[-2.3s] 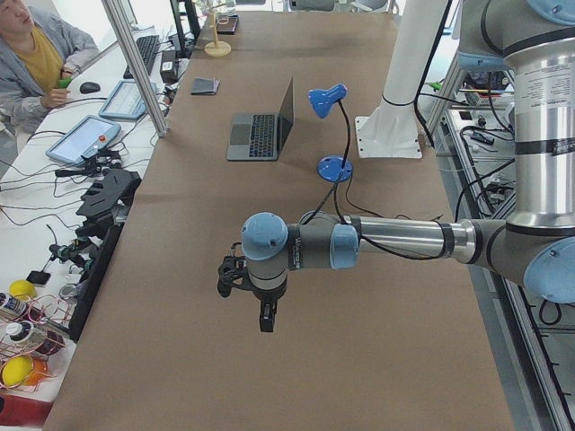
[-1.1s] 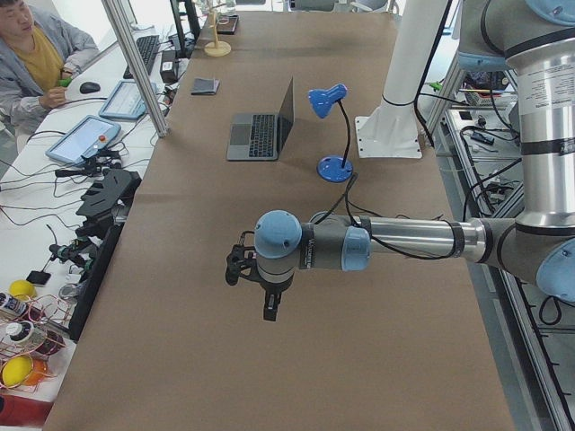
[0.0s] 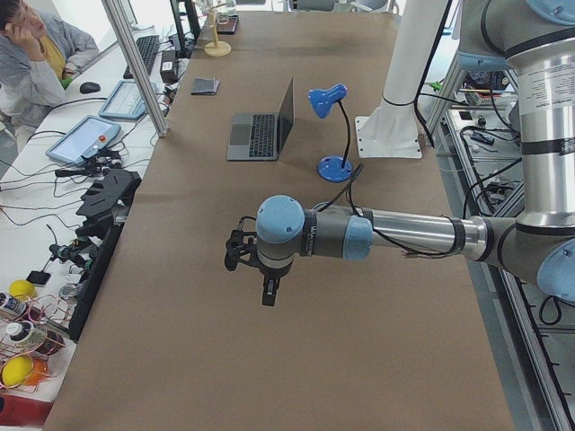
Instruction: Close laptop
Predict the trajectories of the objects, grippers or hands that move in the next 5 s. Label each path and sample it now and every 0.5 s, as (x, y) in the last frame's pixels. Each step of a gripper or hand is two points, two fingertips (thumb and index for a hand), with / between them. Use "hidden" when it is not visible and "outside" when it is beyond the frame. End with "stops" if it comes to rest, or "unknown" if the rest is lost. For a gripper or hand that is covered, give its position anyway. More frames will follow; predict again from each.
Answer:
hand on the left: (15, 33)/(8, 25) (16, 33)/(9, 26) (17, 34)/(10, 27) (17, 35)/(11, 28) (17, 35)/(11, 28) (17, 35)/(11, 28) (19, 34)/(13, 26) (20, 33)/(15, 25) (21, 31)/(18, 23) (22, 31)/(20, 22) (25, 29)/(24, 20)
robot's left gripper: (269, 298)/(275, 265) (267, 265)/(270, 241) (275, 198)/(275, 198) (290, 146)/(290, 146) (303, 128)/(303, 128) (307, 126)/(307, 126) (306, 125)/(306, 125) (301, 122)/(301, 122) (295, 122)/(295, 122) (280, 120)/(280, 120) (262, 125)/(262, 125)
robot's right gripper: (294, 9)/(294, 3) (289, 10)/(290, 5) (291, 22)/(291, 22) (299, 46)/(299, 46) (310, 66)/(310, 66) (306, 75)/(306, 75) (299, 79)/(299, 79) (293, 78)/(293, 78) (285, 79)/(285, 79) (271, 77)/(271, 77) (257, 82)/(257, 82)

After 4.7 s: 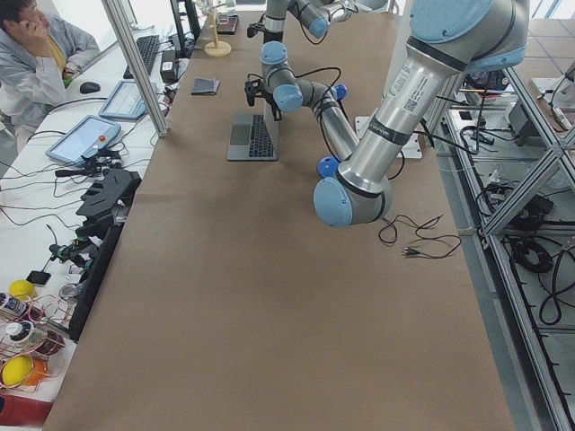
robot's left gripper: (274, 121)/(274, 121) (257, 128)/(257, 128) (246, 137)/(246, 137) (240, 142)/(240, 142) (236, 146)/(236, 146) (233, 151)/(233, 151) (232, 148)/(232, 148) (224, 145)/(224, 144) (227, 179)/(229, 173) (244, 249)/(249, 235) (256, 287)/(267, 256)
robot's right gripper: (268, 78)/(268, 78) (250, 85)/(250, 85) (236, 96)/(236, 96) (232, 101)/(232, 101) (233, 107)/(233, 107) (238, 113)/(238, 113) (237, 111)/(237, 111) (232, 67)/(232, 67) (254, 27)/(254, 27) (277, 5)/(277, 5) outside

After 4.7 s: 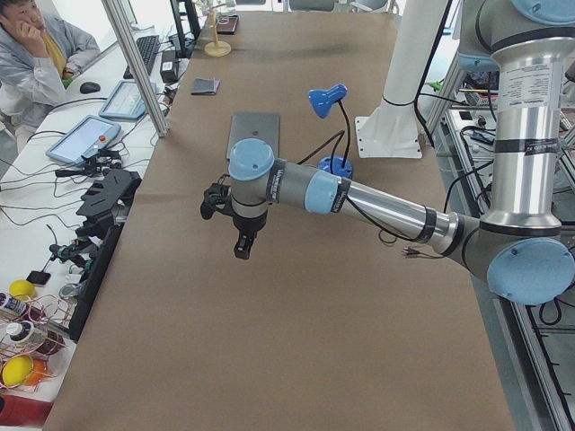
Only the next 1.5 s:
robot's left gripper: (248, 267)/(257, 245) (259, 290)/(270, 259) (272, 302)/(280, 270) (274, 303)/(280, 270)

